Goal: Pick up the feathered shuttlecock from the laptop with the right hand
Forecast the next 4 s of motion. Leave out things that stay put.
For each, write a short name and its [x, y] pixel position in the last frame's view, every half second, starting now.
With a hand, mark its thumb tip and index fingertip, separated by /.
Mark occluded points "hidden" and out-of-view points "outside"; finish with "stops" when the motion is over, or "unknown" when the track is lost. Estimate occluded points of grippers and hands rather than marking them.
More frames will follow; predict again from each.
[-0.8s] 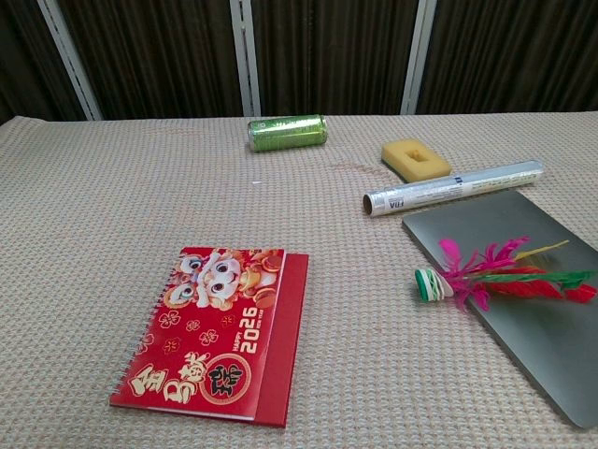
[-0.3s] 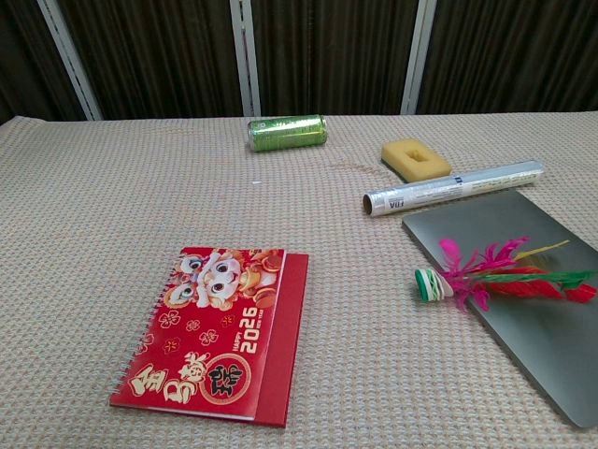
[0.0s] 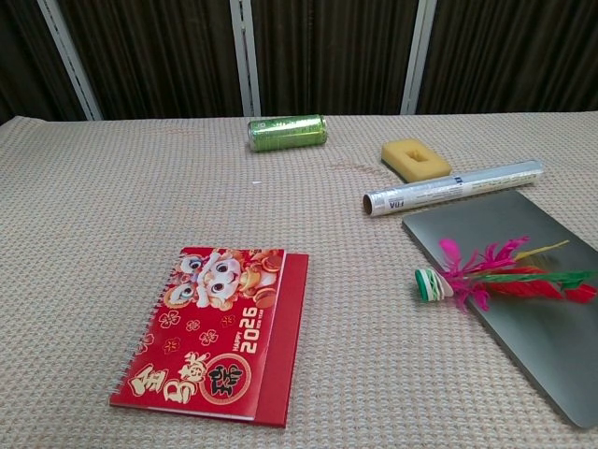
colorful feathered shuttlecock: [500, 279] [500, 279] [500, 279] [497, 278] [477, 279] [429, 289] [380, 277] [375, 242] [396, 233]
right robot hand: outside [594, 317]/[558, 248] [576, 303]/[558, 263] [551, 291]/[549, 273] [509, 290]/[511, 278] [433, 306]/[435, 293] [360, 286]/[364, 276] [352, 231]/[358, 221] [367, 210]/[378, 199]

